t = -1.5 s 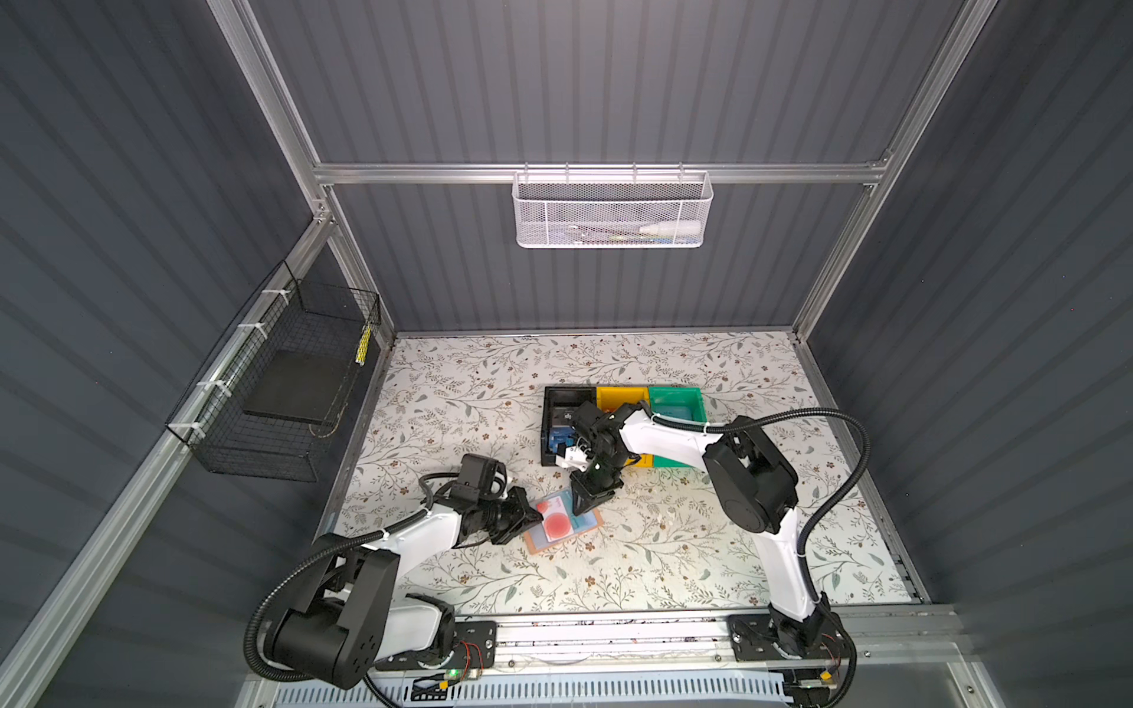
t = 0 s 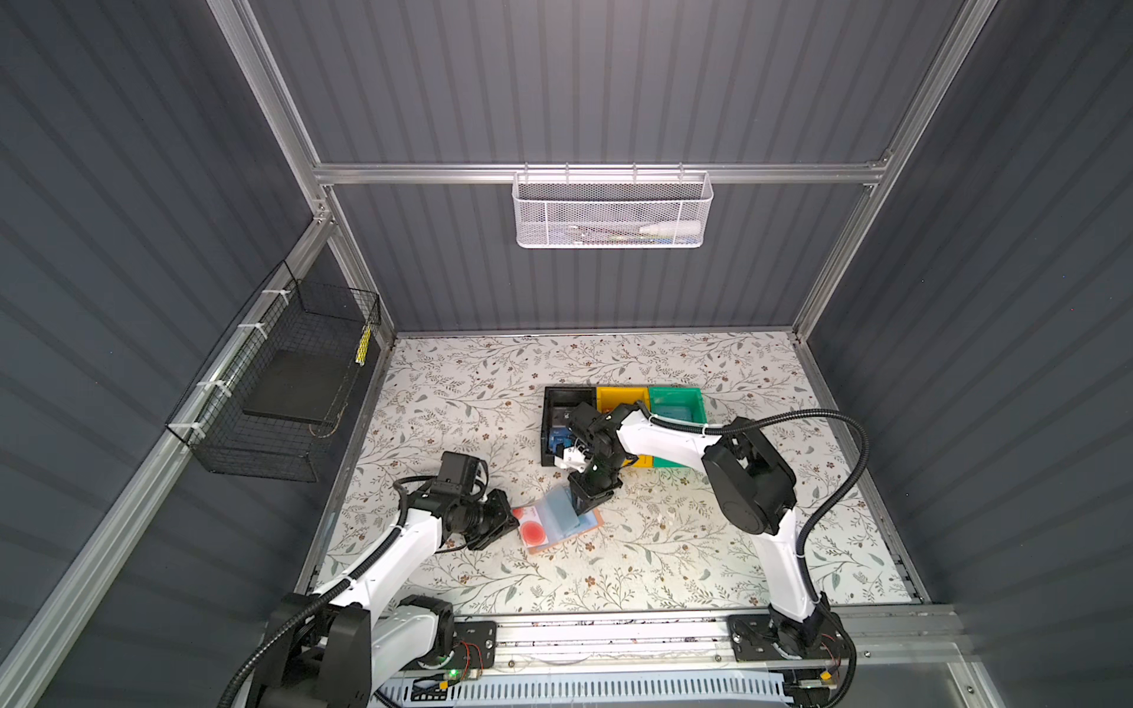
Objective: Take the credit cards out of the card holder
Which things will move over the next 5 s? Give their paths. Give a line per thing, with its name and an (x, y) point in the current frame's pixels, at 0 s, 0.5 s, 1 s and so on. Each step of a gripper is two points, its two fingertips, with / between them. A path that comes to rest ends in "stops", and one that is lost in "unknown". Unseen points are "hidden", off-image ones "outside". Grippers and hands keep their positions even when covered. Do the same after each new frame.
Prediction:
white card with red circles: (531, 526) (524, 519) (517, 513) (517, 505) (545, 487) (580, 464) (584, 457) (582, 448) (584, 448) (634, 442) (685, 427)
left gripper: (519, 524)/(519, 520) (514, 517)/(513, 513) (509, 510)/(507, 506) (509, 501)/(507, 497) (536, 483)/(534, 478) (569, 459)/(569, 456) (573, 455)/(573, 452) (572, 450)/(572, 444) (568, 460)/(565, 450) (558, 473)/(552, 464) (558, 473)/(552, 464)
right gripper: (575, 513)/(581, 513) (575, 512)/(581, 512) (575, 511)/(581, 511) (577, 501)/(583, 501) (586, 462)/(594, 464) (588, 444)/(597, 453) (589, 452)/(596, 459) (586, 455)/(593, 460) (588, 455)/(593, 458) (639, 450)/(644, 451) (692, 425)/(697, 427)

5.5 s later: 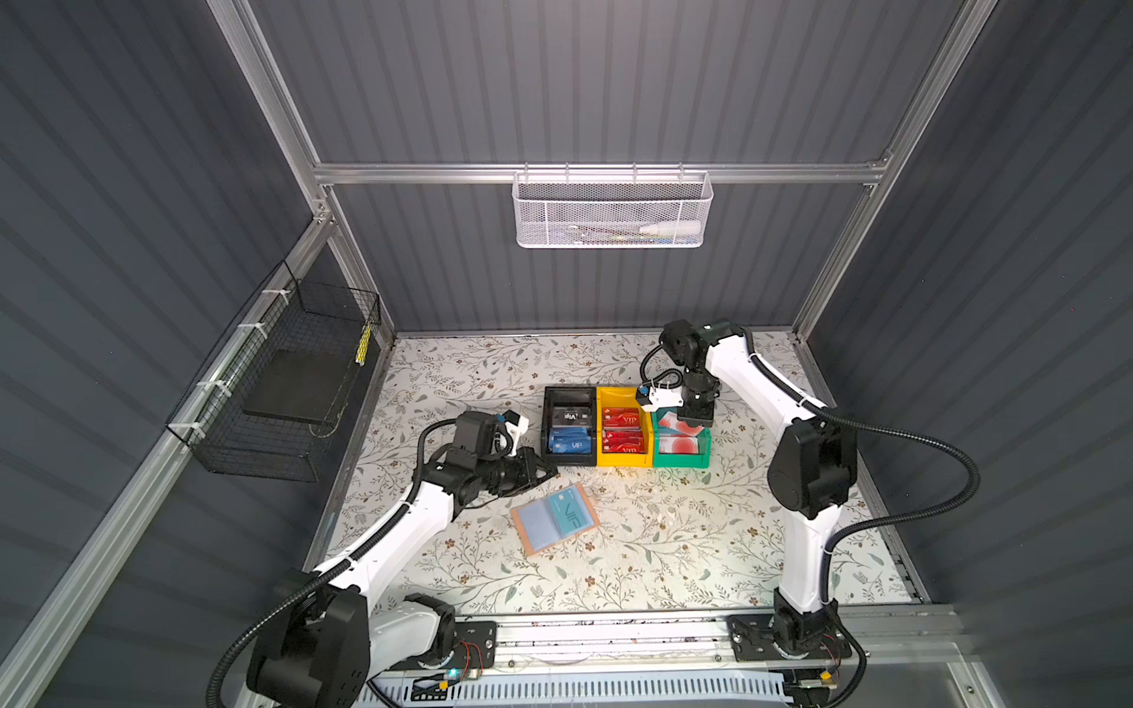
left gripper: (558, 473)/(552, 464) (558, 473)/(552, 464) (558, 473)/(552, 464) (558, 473)/(552, 464) (558, 473)/(552, 464) (556, 474)/(551, 466) (549, 510)/(545, 501) stops
right gripper: (687, 423)/(692, 425) (689, 434)/(694, 435) (687, 442)/(692, 444) (683, 444)/(690, 446) (680, 442)/(692, 444) (682, 441)/(696, 441) (628, 434)/(641, 442) (591, 479)/(599, 482) (577, 502)/(583, 502) stops

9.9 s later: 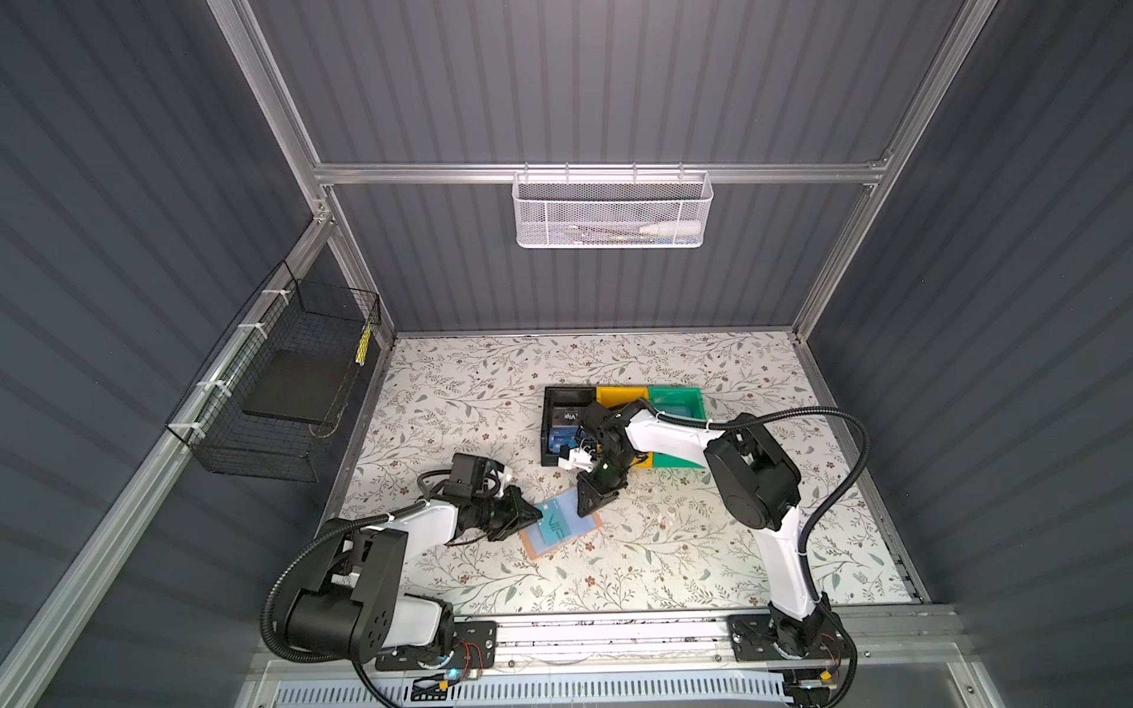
teal credit card: (551, 522) (537, 515) (543, 491) (573, 460) (576, 450) (577, 447) (580, 453) (624, 442) (687, 400) stops
left gripper: (542, 517)/(540, 513) (530, 508)/(528, 504) (536, 483)/(535, 479) (564, 454)/(562, 449) (567, 446)/(565, 441) (567, 443)/(566, 438) (568, 450)/(566, 443) (561, 458)/(556, 449) stops
right gripper: (579, 515)/(584, 515) (582, 514)/(588, 514) (589, 479)/(596, 484) (590, 439)/(599, 448) (587, 440)/(596, 449) (585, 444)/(593, 451) (585, 453)/(590, 457) (631, 442)/(636, 445) (694, 400)/(700, 402) stops

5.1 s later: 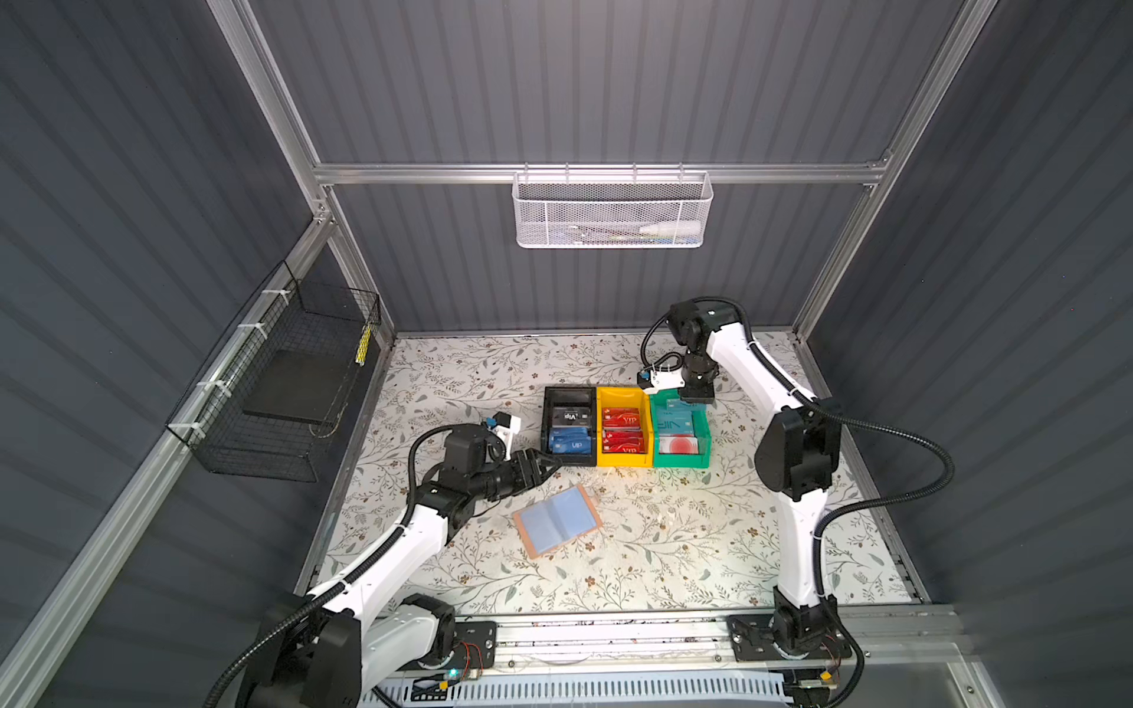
left gripper: (561, 464)/(554, 455) (561, 464)/(554, 455) (561, 464)/(554, 455) (561, 464)/(554, 455) (561, 464)/(554, 455) (557, 464)/(548, 450) (551, 465)/(542, 445) (541, 465)/(531, 440) (513, 460)/(506, 434) (485, 466)/(478, 439) (494, 462)/(485, 441)
right gripper: (690, 400)/(696, 402) (682, 407)/(687, 409) (678, 405)/(685, 407) (673, 405)/(684, 407) (670, 404)/(682, 406) (667, 404)/(683, 408) (665, 404)/(685, 412) (674, 407)/(695, 420) (722, 421)/(733, 451) (724, 414)/(731, 444) (729, 425)/(731, 458)

